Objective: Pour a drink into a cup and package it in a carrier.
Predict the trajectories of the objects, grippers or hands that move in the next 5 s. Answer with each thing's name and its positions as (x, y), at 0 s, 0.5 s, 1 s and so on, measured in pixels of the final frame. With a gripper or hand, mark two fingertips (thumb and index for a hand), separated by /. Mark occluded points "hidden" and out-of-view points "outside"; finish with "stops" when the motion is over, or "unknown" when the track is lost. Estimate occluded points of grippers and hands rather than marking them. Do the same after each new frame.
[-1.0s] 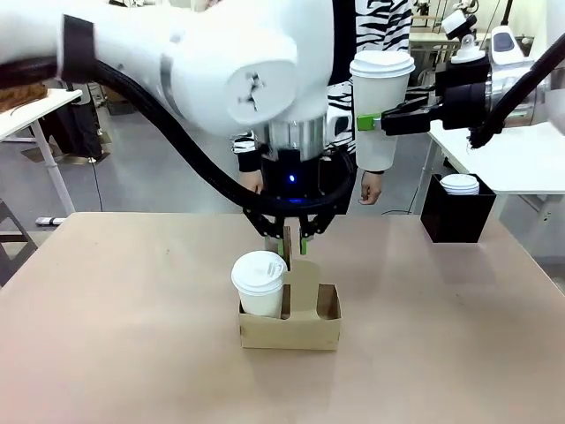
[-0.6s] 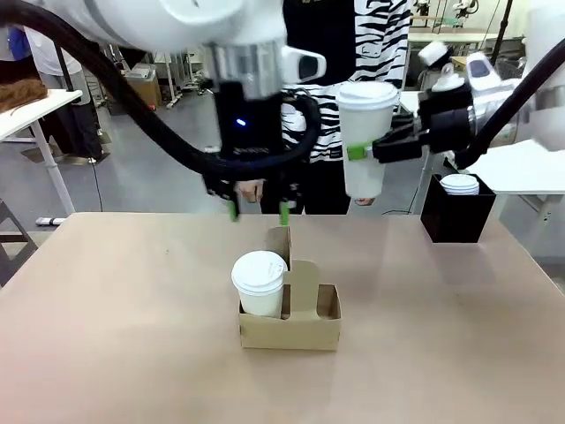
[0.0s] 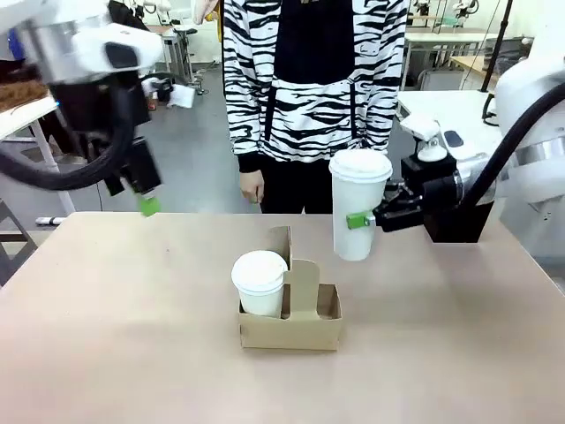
white lidded paper cup: (358, 204) (355, 217) (350, 223) (329, 242) (323, 253) (326, 266) (325, 277) (323, 286) stops
hand on the right: outside outside (359, 193)/(360, 200) (355, 193)/(358, 199) (355, 196)/(358, 202) (356, 196)/(359, 202) (356, 197)/(359, 202) (359, 197)/(362, 202) (362, 198)/(361, 204) (375, 202)/(372, 208) (373, 205)/(371, 211)
robot's left gripper: (158, 209)/(125, 190) (138, 226)/(114, 204) (122, 238)/(101, 216) (109, 259)/(97, 235) (107, 271)/(103, 247) (100, 282)/(96, 259) stops
robot's right gripper: (337, 199)/(347, 217) (333, 216)/(344, 237) (327, 220)/(340, 241) (305, 239)/(322, 261) (300, 249)/(317, 270) (302, 265)/(322, 285) (303, 279)/(325, 300) (302, 281)/(325, 305) (311, 266)/(335, 294) (340, 254)/(363, 281) (415, 216)/(421, 238)

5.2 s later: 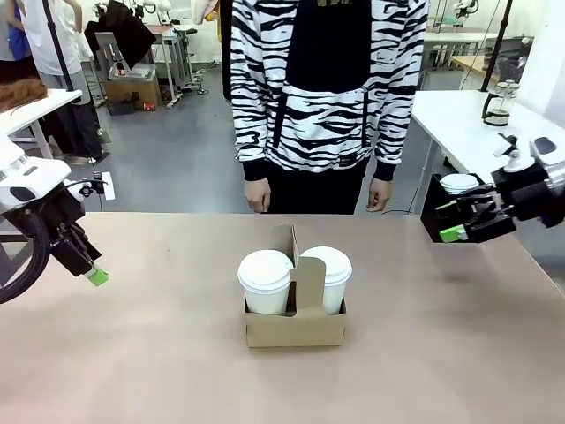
white lidded paper cup: (323, 288) (323, 288) (323, 288) (323, 288) (325, 286) (335, 192) hidden (501, 100) (529, 105) hidden hidden
white lidded paper cup: (267, 291) (267, 291) (267, 291) (267, 291) (268, 289) (293, 184) (407, 107) (471, 101) (497, 106) (506, 108) (508, 109)
brown cardboard cup carrier: (296, 300) (296, 300) (296, 300) (296, 300) (298, 299) (307, 201) (404, 117) (484, 105) (511, 110) (517, 109) (517, 110)
hand on the left: (267, 208)/(260, 211) (270, 204)/(263, 209) (272, 208)/(266, 212) (275, 184)/(269, 191) (302, 246)/(296, 258) (336, 144)/(328, 152) (436, 65)/(429, 73) (501, 62)/(494, 69) (535, 73)/(532, 80) (543, 73)/(541, 81) (545, 68)/(544, 77)
hand on the right: (370, 206)/(368, 211) (348, 211)/(354, 216) (355, 206)/(353, 212) (364, 212)/(369, 217) (344, 176)/(341, 180) (355, 166)/(351, 172) outside outside outside outside outside
robot's right gripper: (440, 217)/(443, 237) (465, 225)/(465, 241) stops

